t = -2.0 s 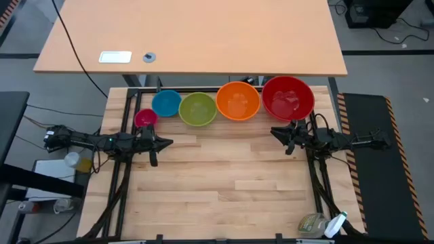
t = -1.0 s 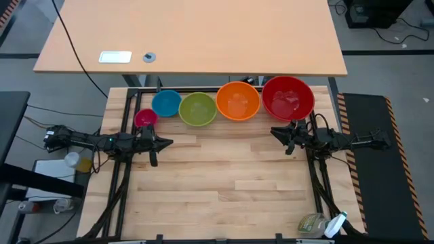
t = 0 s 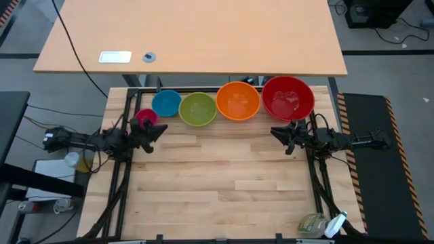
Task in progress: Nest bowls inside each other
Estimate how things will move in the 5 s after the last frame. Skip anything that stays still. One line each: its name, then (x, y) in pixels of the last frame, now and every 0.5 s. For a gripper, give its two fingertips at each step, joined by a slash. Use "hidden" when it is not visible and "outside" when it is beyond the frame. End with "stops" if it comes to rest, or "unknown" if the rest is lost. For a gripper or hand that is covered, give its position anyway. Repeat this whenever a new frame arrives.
orange bowl: (238, 101) (238, 101) (238, 101) (238, 101) (238, 101) (236, 101) (231, 98) (237, 92) (258, 88) (285, 94) (287, 97)
robot's left gripper: (167, 126)/(167, 126) (165, 123)/(165, 123) (173, 119)/(173, 119) (174, 113)/(177, 115) (171, 109)/(175, 111) (171, 108)/(175, 111) (171, 108)/(175, 111) (172, 109)/(176, 112) (176, 110)/(179, 113) (185, 108)/(189, 113) (187, 110)/(191, 115)
robot's right gripper: (271, 131)/(271, 129) (283, 113)/(282, 112) (262, 118)/(264, 116) (247, 119)/(252, 120) (245, 118)/(250, 123) (245, 118)/(246, 119) (244, 115)/(245, 116) (240, 105)/(241, 105) (272, 99)/(272, 100) (305, 104)/(306, 105) (307, 106)/(308, 106)

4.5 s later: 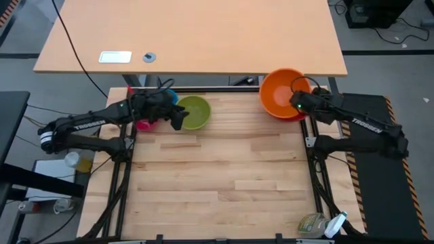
green bowl: (192, 113) (192, 113) (192, 113) (192, 113) (192, 113) (192, 113) (192, 113) (192, 113) (192, 113) (195, 113) (203, 117)
robot's left gripper: (185, 108)/(189, 113) (187, 110)/(191, 115) (187, 110)/(191, 115) (188, 110)/(192, 115) (182, 115)/(187, 119) (180, 114)/(184, 119) (181, 117)/(185, 122) (183, 119)/(185, 126) (177, 117)/(179, 122) stops
robot's right gripper: (305, 104)/(306, 105) (307, 106)/(308, 106) (305, 107)/(307, 108) (303, 105)/(310, 107) (283, 97)/(290, 99) (242, 109)/(248, 108) (213, 113)/(220, 111) (212, 108)/(219, 107) (207, 112)/(216, 110) (209, 112)/(214, 111) (218, 114)/(219, 114)

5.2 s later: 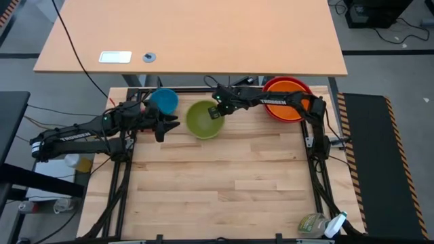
green bowl: (205, 119) (218, 111) (250, 96) (275, 94) (284, 95) (283, 99) (283, 103) stops
blue bowl: (163, 102) (163, 102) (163, 102) (163, 102) (163, 102) (163, 102) (163, 102) (163, 102) (163, 102) (168, 107) (172, 112)
robot's left gripper: (177, 118)/(179, 123) (180, 118)/(183, 123) (186, 111)/(189, 116) (189, 111)/(191, 115) (190, 110)/(192, 114) (190, 110)/(192, 114) (190, 112)/(192, 115) (174, 110)/(179, 113) (162, 108)/(168, 111) (167, 111)/(172, 115) (188, 114)/(192, 119)
robot's right gripper: (220, 112)/(220, 112) (233, 101)/(234, 101) (267, 88)/(268, 88) (297, 94)/(298, 94) (302, 105)/(303, 105) (294, 106)/(299, 107) (295, 101)/(305, 103) (261, 95)/(269, 96) (230, 101)/(238, 99) (217, 101)/(225, 97) (218, 103)/(227, 100)

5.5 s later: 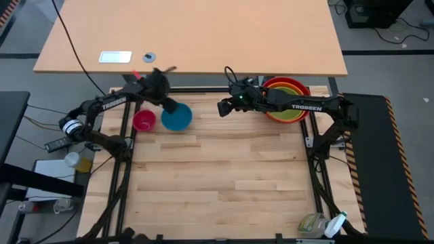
blue bowl: (176, 117) (176, 117) (178, 117) (192, 121) (204, 117) (211, 116) (216, 117) (240, 108) (273, 100) (281, 104) (282, 105)
robot's left gripper: (165, 100)/(171, 104) (161, 105)/(167, 108) (168, 114)/(170, 116) (183, 113)/(184, 113) (196, 113)/(196, 113) (203, 110)/(203, 110) (205, 108)/(211, 110) (203, 108)/(209, 111) (176, 113)/(184, 118) (168, 110)/(176, 116) (161, 113)/(170, 118)
robot's right gripper: (218, 104)/(226, 101) (217, 103)/(225, 99) (217, 104)/(225, 100) (213, 114)/(221, 109) (214, 116)/(220, 112) (221, 109)/(225, 107) (227, 109)/(227, 109) (252, 100)/(252, 100) (290, 97)/(291, 97) (292, 108)/(294, 109) (291, 103)/(301, 105)

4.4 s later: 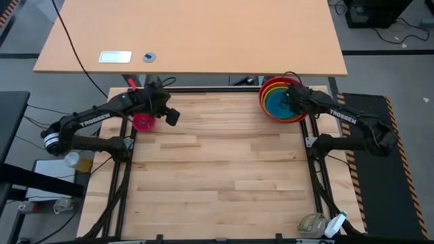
small pink bowl: (144, 120) (144, 120) (144, 120) (144, 120) (147, 121) (149, 122) (154, 122) (165, 124) (173, 122) (179, 119) (190, 116)
robot's left gripper: (170, 110)/(179, 115) (162, 113)/(171, 118) (158, 113)/(166, 117) (146, 113)/(154, 120) (144, 110)/(149, 118) (149, 118)/(149, 118) (167, 126)/(168, 127) (169, 112)/(170, 114) (159, 110)/(164, 116) (165, 117)/(166, 118) (182, 111)/(182, 111)
robot's right gripper: (295, 108)/(296, 109) (289, 104)/(297, 105) (288, 101)/(300, 103) (258, 88)/(266, 89) (251, 91)/(258, 89) (243, 96)/(251, 94) (241, 94)/(248, 93) (241, 95)/(248, 93) (239, 98)/(247, 96) (234, 102)/(242, 100) (223, 113)/(230, 110)

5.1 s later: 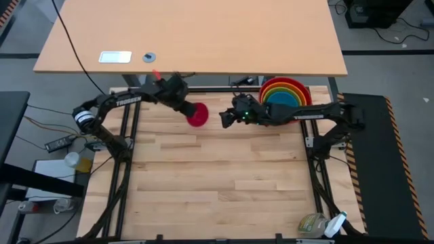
small pink bowl: (197, 115) (210, 114) (219, 113) (223, 114) (233, 113) (255, 109) (276, 106) (282, 104) stops
robot's left gripper: (189, 110)/(189, 110) (201, 111)/(201, 111) (210, 111)/(210, 111) (214, 108)/(215, 109) (213, 111)/(219, 114) (207, 101)/(213, 106) (210, 106)/(214, 113) (214, 111)/(217, 119) (211, 121)/(214, 127) (208, 116)/(211, 123) (207, 116)/(209, 123)
robot's right gripper: (220, 113)/(228, 110) (220, 110)/(227, 106) (222, 108)/(229, 104) (230, 106)/(230, 106) (235, 108)/(235, 108) (265, 103)/(265, 103) (288, 106)/(288, 106) (290, 106)/(291, 106) (283, 108)/(285, 109) (283, 103)/(290, 104) (283, 99)/(291, 99)

